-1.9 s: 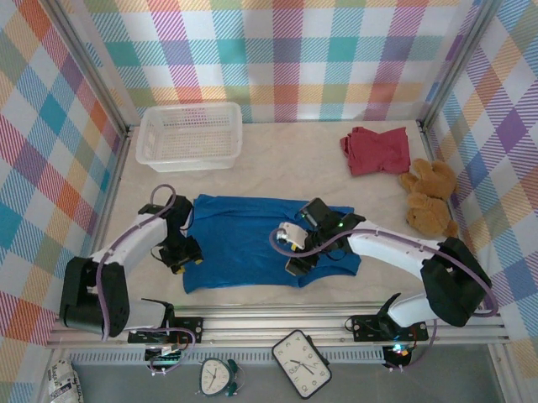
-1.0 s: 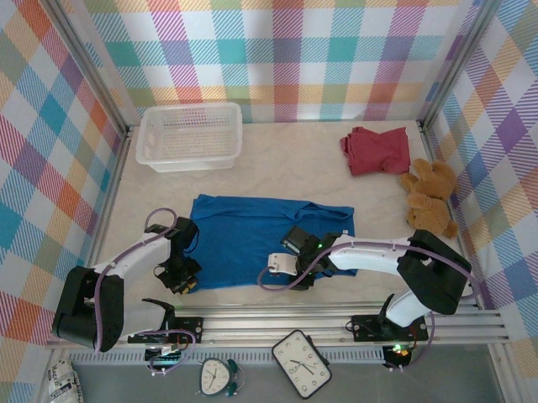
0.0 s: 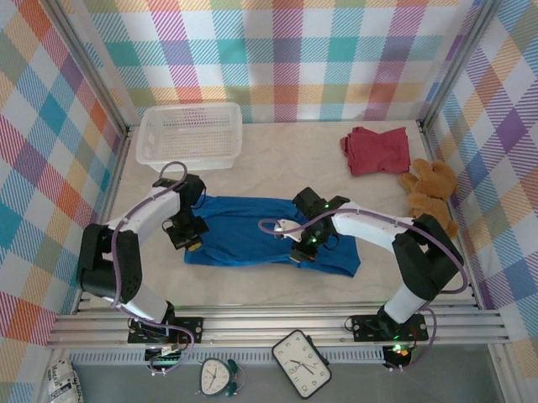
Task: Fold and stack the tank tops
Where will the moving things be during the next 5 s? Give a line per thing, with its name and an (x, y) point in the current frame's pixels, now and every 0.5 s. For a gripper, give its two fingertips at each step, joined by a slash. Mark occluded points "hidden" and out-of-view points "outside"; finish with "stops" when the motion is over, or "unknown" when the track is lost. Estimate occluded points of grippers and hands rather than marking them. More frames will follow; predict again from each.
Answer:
blue tank top: (269, 233) (269, 232) (270, 232) (269, 232) (263, 232) (254, 233) (254, 233) (254, 232) (253, 231) (253, 230) (257, 228)
robot's left gripper: (194, 248)/(194, 248) (192, 242)/(193, 242) (184, 233)/(190, 230) (206, 250)/(213, 247) (197, 252)/(203, 249) (189, 246)/(196, 244) (188, 245)/(195, 243) (186, 245)/(193, 242) (183, 245)/(190, 243) (183, 242)/(190, 240) (189, 225)/(196, 222)
robot's right gripper: (293, 258)/(293, 257) (292, 253)/(294, 249) (297, 243)/(301, 237) (307, 237)/(316, 225) (327, 275)/(332, 258) (334, 288)/(334, 270) (333, 281)/(333, 277) (330, 272)/(331, 270) (334, 266)/(338, 262) (338, 257)/(345, 252) (320, 266)/(324, 257)

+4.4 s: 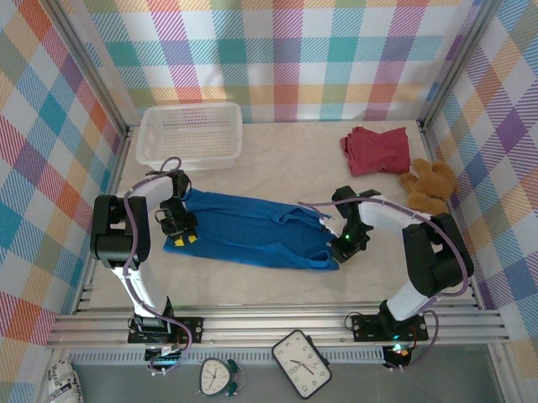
blue tank top: (252, 230) (256, 228) (260, 227) (264, 225) (259, 225) (255, 226) (255, 226) (255, 226) (254, 226) (257, 221) (266, 212)
robot's left gripper: (183, 244)/(190, 241) (188, 228)/(195, 225) (190, 206)/(196, 203) (190, 210)/(196, 208) (185, 239)/(192, 237) (173, 232)/(189, 226) (175, 245)/(189, 238) (178, 251)/(191, 246) (182, 250)/(187, 248) (186, 241)/(187, 241) (212, 201)/(213, 201)
robot's right gripper: (340, 260)/(345, 255) (319, 262)/(325, 252) (327, 259)/(331, 251) (341, 242)/(347, 234) (341, 213)/(347, 204) (313, 194)/(325, 177) (249, 246)/(260, 226) (216, 295)/(223, 274) (208, 291)/(212, 277) (214, 276)/(214, 275) (245, 235)/(246, 235)

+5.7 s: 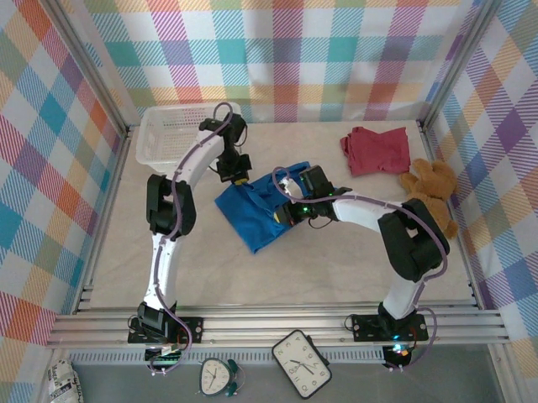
blue tank top: (272, 206) (274, 205) (275, 204) (277, 203) (274, 207) (272, 210) (263, 222) (269, 224) (275, 220) (281, 218) (281, 218)
robot's left gripper: (242, 182)/(243, 182) (243, 176)/(251, 173) (227, 184)/(240, 180) (214, 206)/(227, 202) (219, 208)/(230, 204) (221, 210)/(221, 210) (205, 207)/(205, 207) (236, 186)/(236, 186) (260, 179)/(260, 179) (266, 177)/(274, 175) (252, 195)/(263, 194)
robot's right gripper: (276, 217)/(276, 217) (284, 215)/(288, 214) (294, 207)/(306, 202) (259, 244)/(268, 229) (254, 254)/(260, 238) (254, 250)/(254, 248) (239, 255)/(240, 254) (271, 236)/(272, 236) (298, 219)/(299, 219) (312, 219)/(316, 220) (311, 215)/(324, 214)

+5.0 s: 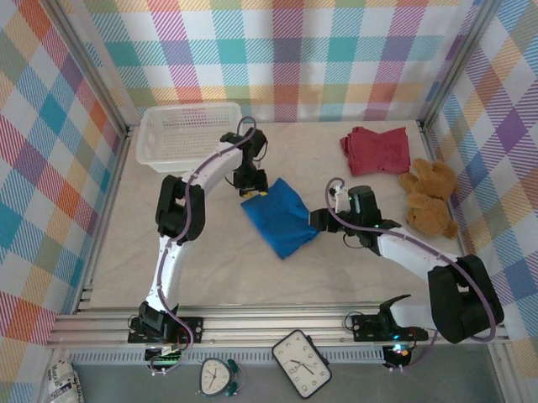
blue tank top: (281, 218) (276, 220) (273, 222) (273, 222) (275, 221) (276, 218) (292, 196) (311, 169) (330, 143) (345, 147) (360, 152)
robot's left gripper: (252, 196)/(263, 194) (242, 211)/(253, 210) (226, 226)/(242, 222) (233, 220)/(250, 217) (239, 221)/(248, 220) (250, 221)/(250, 221) (276, 190)/(276, 190) (299, 161)/(299, 161) (305, 148)/(305, 147) (312, 130)/(312, 130) (333, 164)/(334, 163)
robot's right gripper: (311, 216)/(323, 215) (309, 222)/(319, 221) (298, 206)/(312, 202) (296, 227)/(312, 226) (298, 232)/(307, 232) (297, 227)/(298, 227) (326, 193)/(328, 193) (348, 157)/(350, 156) (346, 131)/(347, 131) (354, 111)/(356, 111) (386, 143)/(388, 143)

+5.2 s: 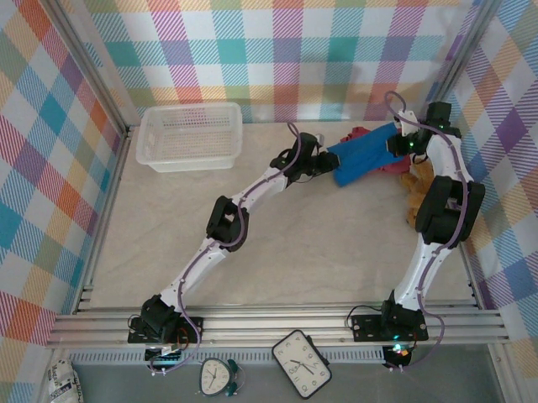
robot's left gripper: (331, 164)/(337, 162) (320, 160)/(329, 156) (303, 149)/(316, 146) (281, 156)/(296, 154) (244, 165)/(262, 163) (231, 177)/(249, 174) (228, 180)/(245, 177) (228, 180)/(246, 177) (228, 183)/(246, 180) (222, 179)/(241, 177) (176, 202)/(201, 196)
robot's right gripper: (390, 145)/(391, 145) (394, 156)/(403, 155) (383, 134)/(398, 131) (367, 153)/(382, 151) (356, 150)/(372, 145) (328, 160)/(342, 151) (340, 154)/(342, 153) (354, 129)/(355, 128) (339, 145)/(344, 142) (333, 141)/(349, 135) (349, 176)/(376, 174)

